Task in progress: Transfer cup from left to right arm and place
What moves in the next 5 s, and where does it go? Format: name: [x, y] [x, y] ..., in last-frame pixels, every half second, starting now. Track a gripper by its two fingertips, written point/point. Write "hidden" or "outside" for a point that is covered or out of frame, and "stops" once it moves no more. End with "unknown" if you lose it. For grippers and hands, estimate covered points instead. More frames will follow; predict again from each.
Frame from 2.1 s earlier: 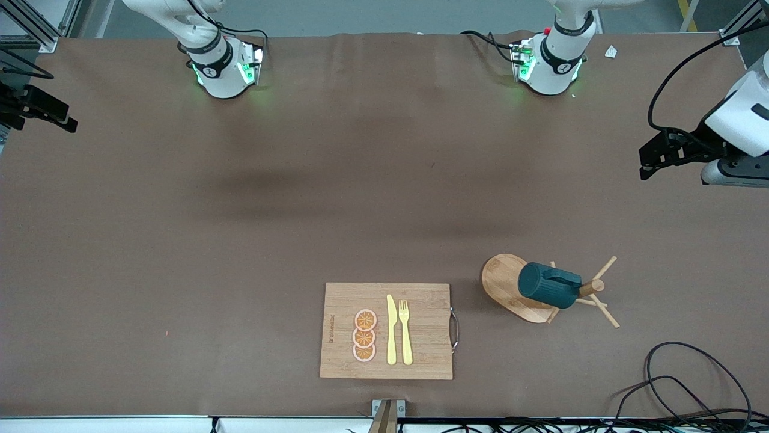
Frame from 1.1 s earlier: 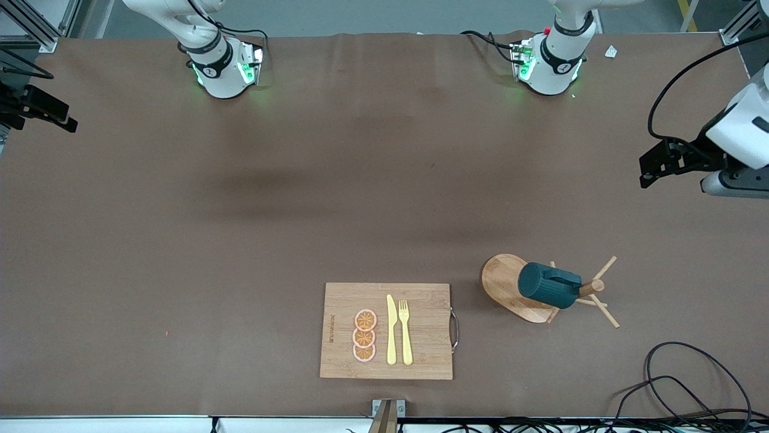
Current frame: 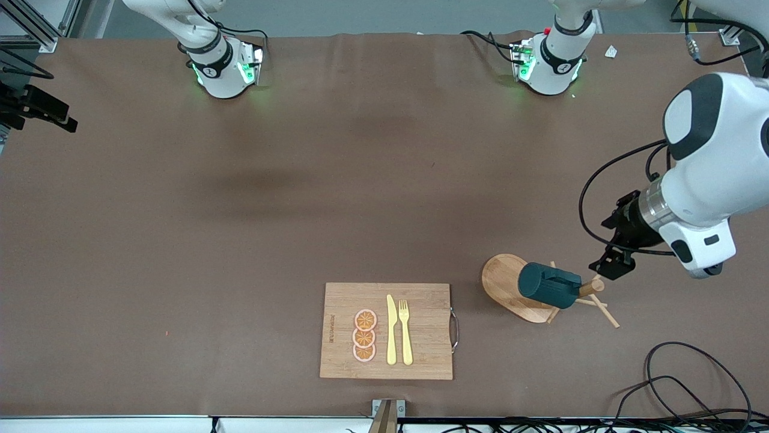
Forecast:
dark teal cup: [549, 285] [549, 285] [549, 285] [548, 290] [547, 294] [545, 297] [540, 297] [523, 291] [474, 267] [398, 227] [345, 197]
robot's left gripper: [594, 267]/[605, 227] [571, 296]/[576, 257] [558, 305]/[562, 266] [553, 313]/[556, 274] [552, 317]/[553, 279] [549, 316]/[550, 282] [545, 316]/[548, 283] [532, 314]/[536, 280] [474, 287]/[484, 255] [380, 232]/[404, 211] [328, 200]/[357, 191]

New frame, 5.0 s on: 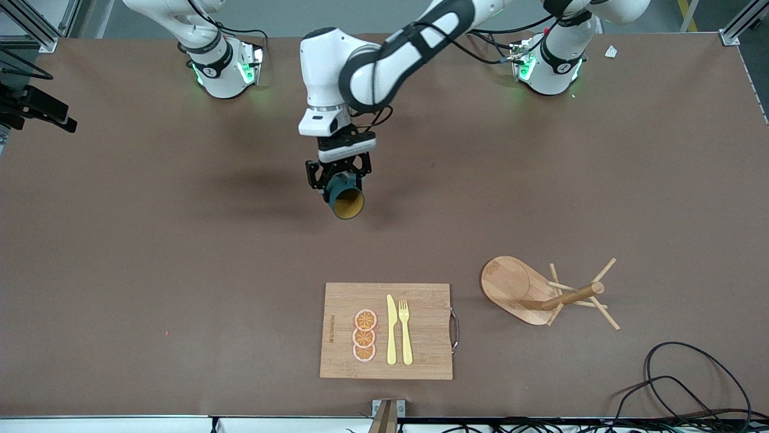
dark teal cup: [345, 197] [334, 211] stops
robot's left gripper: [328, 200]/[357, 191] [318, 210]/[347, 210] [322, 217]/[349, 219] [325, 212]/[354, 214] [320, 205]/[350, 205] [315, 191]/[349, 188] [344, 186]/[386, 183] [410, 207]/[459, 209] [517, 211]/[570, 217] [565, 199]/[617, 201] [613, 190]/[666, 191]
robot's right gripper: [24, 125]/[73, 128] [33, 138]/[81, 141] [36, 148]/[82, 151] [35, 148]/[82, 151] [39, 153]/[85, 156] [52, 177]/[97, 181] [111, 183]/[152, 191] [212, 184]/[246, 200] [280, 179]/[306, 196] [303, 179]/[329, 193] [312, 192]/[335, 205]

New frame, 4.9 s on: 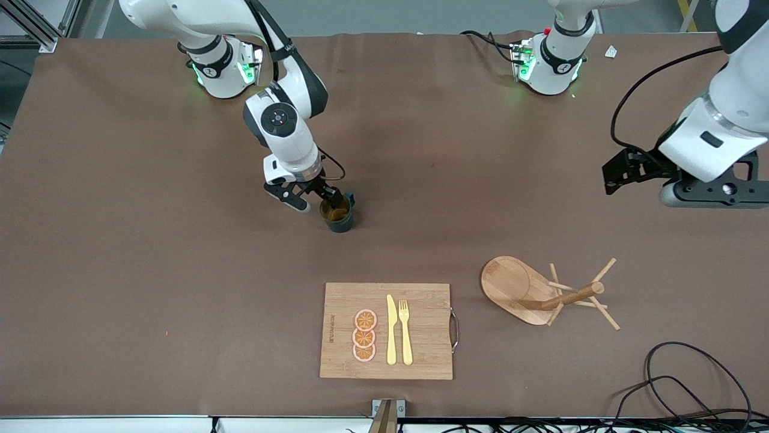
dark teal cup: [338, 213] [337, 213] [319, 207] [245, 213] [181, 219] [168, 222] stops
robot's left gripper: [609, 190]/[662, 192] [619, 192]/[673, 193] [645, 195]/[698, 198] [649, 195]/[702, 199] [653, 194]/[706, 194] stops
robot's right gripper: [310, 191]/[334, 204] [326, 198]/[333, 202] [305, 203]/[306, 203] [227, 218]/[229, 217] [166, 229]/[167, 228] [151, 232]/[152, 231] [152, 233]/[153, 232] [149, 238]/[157, 228] [122, 238]/[147, 212] [84, 213]/[124, 200] [49, 184]/[95, 183]

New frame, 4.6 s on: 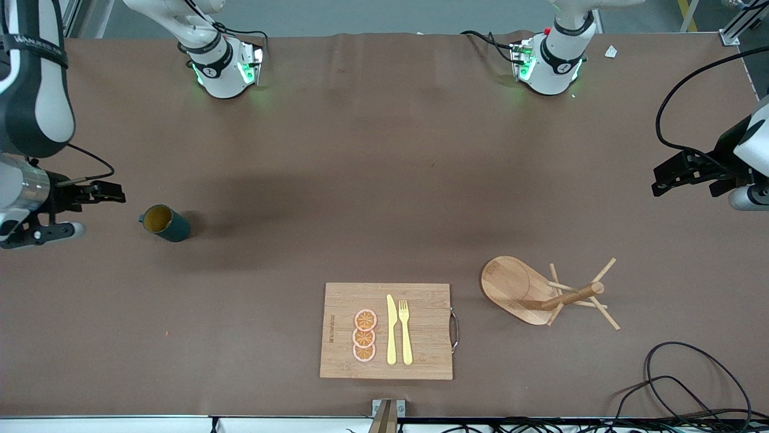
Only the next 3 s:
robot's right gripper: [81, 207]/[122, 198] [37, 180]/[85, 180] [29, 171]/[77, 171] [13, 138]/[64, 138] outside/[53, 118] [9, 120]/[61, 119] [15, 117]/[66, 116]

